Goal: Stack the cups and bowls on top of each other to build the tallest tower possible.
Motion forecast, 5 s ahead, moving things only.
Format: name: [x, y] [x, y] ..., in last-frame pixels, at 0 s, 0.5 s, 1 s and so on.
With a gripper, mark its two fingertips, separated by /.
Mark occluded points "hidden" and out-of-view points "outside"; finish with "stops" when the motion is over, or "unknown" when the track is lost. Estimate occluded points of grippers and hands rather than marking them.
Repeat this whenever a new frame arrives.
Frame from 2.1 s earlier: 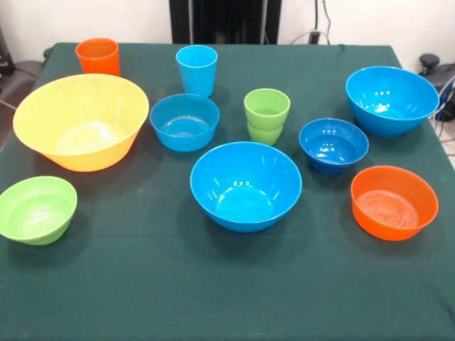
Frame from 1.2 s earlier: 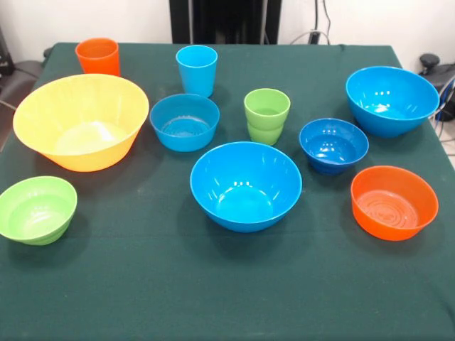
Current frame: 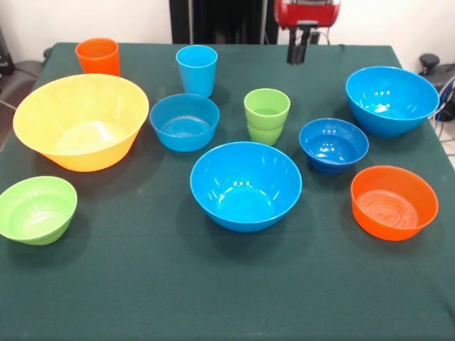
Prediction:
gripper: [299, 62]/[299, 62] [295, 75]/[295, 75] [294, 78]/[294, 78] [294, 80]/[294, 80] [295, 82]/[295, 82] [295, 84]/[295, 84] [305, 85]/[284, 86] [305, 85]/[284, 86] [307, 89]/[287, 90] [308, 105]/[287, 105] [307, 108]/[286, 109]

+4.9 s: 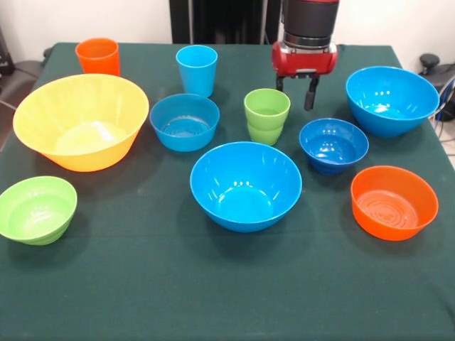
green plastic cup: [267, 116] [261, 117] [248, 109] [257, 113] stops
gripper: [307, 109]/[286, 110] [299, 98]/[276, 98] [262, 73]/[237, 72] [259, 50]/[232, 47] [255, 39]/[227, 37] [231, 43]/[204, 41] [202, 51]/[175, 50] [208, 61]/[182, 62] [225, 62]/[200, 64] [248, 62]/[223, 65] [325, 55]/[301, 60]

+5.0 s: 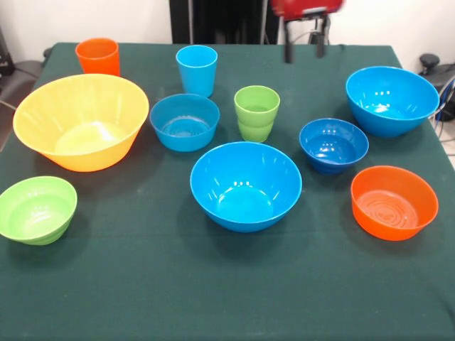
gripper: [327, 55]/[303, 59] [389, 46]/[365, 51] [389, 49]/[367, 54] [361, 54]/[338, 57] [333, 63]/[311, 65] [331, 70]/[309, 73] [328, 73]/[307, 76] [329, 70]/[307, 73] [318, 68]/[295, 70] [302, 80]/[278, 82] [291, 92]/[266, 94]

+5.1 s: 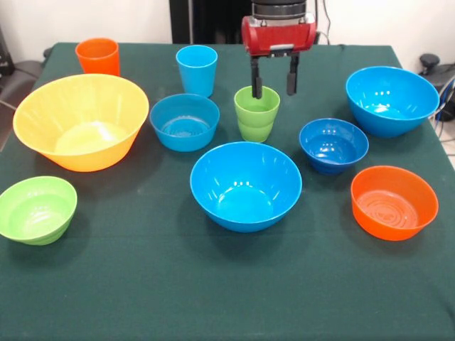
gripper: [291, 92]/[266, 95] [297, 108]/[273, 111] [309, 123]/[286, 128] [310, 124]/[288, 129] [313, 121]/[289, 126] [321, 100]/[295, 104] [319, 75]/[293, 79] [310, 71]/[284, 75] [310, 78]/[284, 83] [300, 91]/[276, 95] [280, 95]/[255, 98]

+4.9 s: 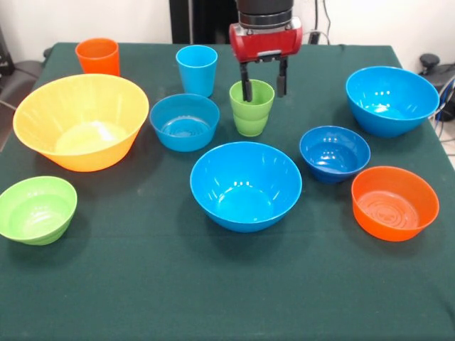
gripper: [282, 95]/[257, 98] [277, 97]/[252, 100] [280, 106]/[256, 110] [283, 112]/[260, 117] [282, 101]/[258, 106] [282, 82]/[256, 86] [281, 71]/[254, 75] [281, 77]/[255, 81] [286, 93]/[263, 98] [300, 110]/[280, 117] [299, 119]/[278, 126]

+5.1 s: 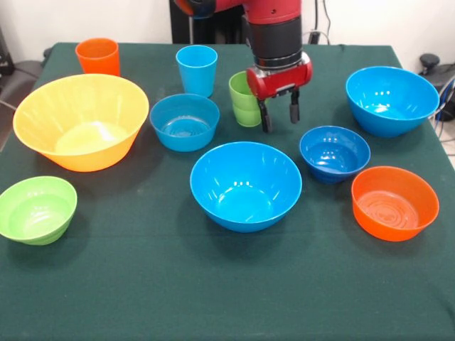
large bright blue bowl: [246, 186] [246, 186] [246, 186] [246, 186] [245, 188] [244, 194] [247, 207] stops
gripper: [295, 121]/[275, 128] [284, 128]/[264, 134] [283, 128]/[262, 134] [282, 129]/[261, 135] [282, 135]/[259, 140] [272, 143]/[246, 145] [274, 154]/[246, 156] [276, 155]/[248, 157] [277, 154]/[250, 156] [283, 146]/[257, 149] [284, 118]/[261, 121]

